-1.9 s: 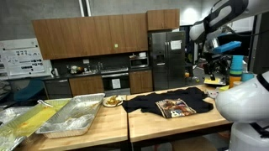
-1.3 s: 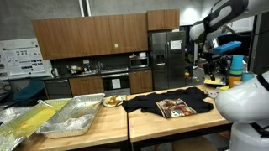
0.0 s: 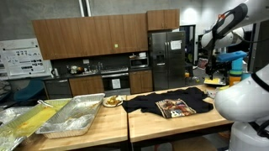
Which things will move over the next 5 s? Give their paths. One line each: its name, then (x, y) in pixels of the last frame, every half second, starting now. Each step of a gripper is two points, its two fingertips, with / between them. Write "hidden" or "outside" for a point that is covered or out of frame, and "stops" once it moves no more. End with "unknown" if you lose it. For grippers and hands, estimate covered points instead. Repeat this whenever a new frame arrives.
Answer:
gripper: (224, 78)/(212, 81) (222, 79)/(209, 82) (220, 82)/(207, 83) (218, 83)/(206, 84) (220, 87)/(207, 87) (226, 91)/(212, 92) (228, 96)/(214, 96) (230, 97)/(216, 97) (232, 99)/(218, 99) (231, 101)/(217, 101) (228, 97)/(214, 97)

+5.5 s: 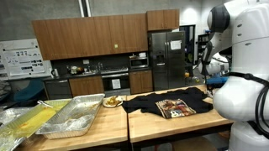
gripper: (226, 95)/(213, 96) (223, 93)/(210, 93) (218, 91)/(206, 90) (214, 91)/(203, 90) (209, 90)/(199, 88) (208, 92)/(198, 91) (208, 94)/(198, 93) (205, 96)/(198, 95) (202, 94)/(201, 94) (203, 91)/(202, 91) (205, 90)/(201, 90)

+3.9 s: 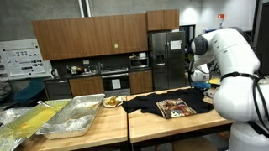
gripper: (203, 95)/(201, 94) (203, 92)/(202, 92) (205, 90)/(201, 90) (207, 90)/(199, 89) (206, 89)/(196, 88) (204, 89)/(194, 88) (202, 91)/(193, 90) (205, 92)/(195, 91) (207, 92)/(197, 92) (205, 94)/(198, 94) (202, 95)/(201, 95)

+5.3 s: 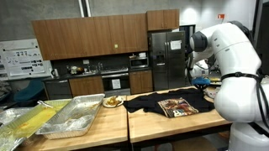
gripper: (202, 92)/(202, 92) (200, 86)/(200, 86) (193, 81)/(192, 81) (188, 82)/(188, 82) (189, 87)/(185, 87) (194, 86)/(185, 87) (204, 86)/(194, 88) (212, 86)/(201, 88) (207, 87)/(196, 88) (205, 87)/(195, 89) (203, 90)/(196, 91)

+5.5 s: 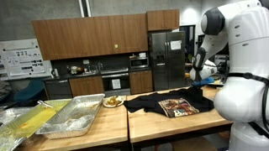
gripper: (200, 90)/(199, 90) (198, 88)/(198, 88) (194, 78)/(194, 78) (199, 77)/(196, 78) (210, 82)/(201, 84) (217, 87)/(205, 91) (219, 92)/(207, 95) (218, 97)/(207, 100) (218, 100)/(206, 102) (219, 99)/(208, 102) (223, 98)/(212, 101)

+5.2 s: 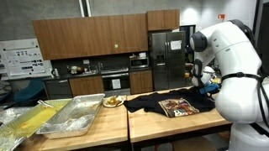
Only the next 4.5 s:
gripper: (226, 98)/(215, 101) (232, 97)/(221, 101) (241, 98)/(231, 102) (245, 96)/(235, 98) (246, 88)/(233, 88) (241, 88)/(229, 88) (223, 87)/(212, 84) (211, 90)/(201, 86) (207, 92)/(198, 88) (203, 92)/(198, 89)

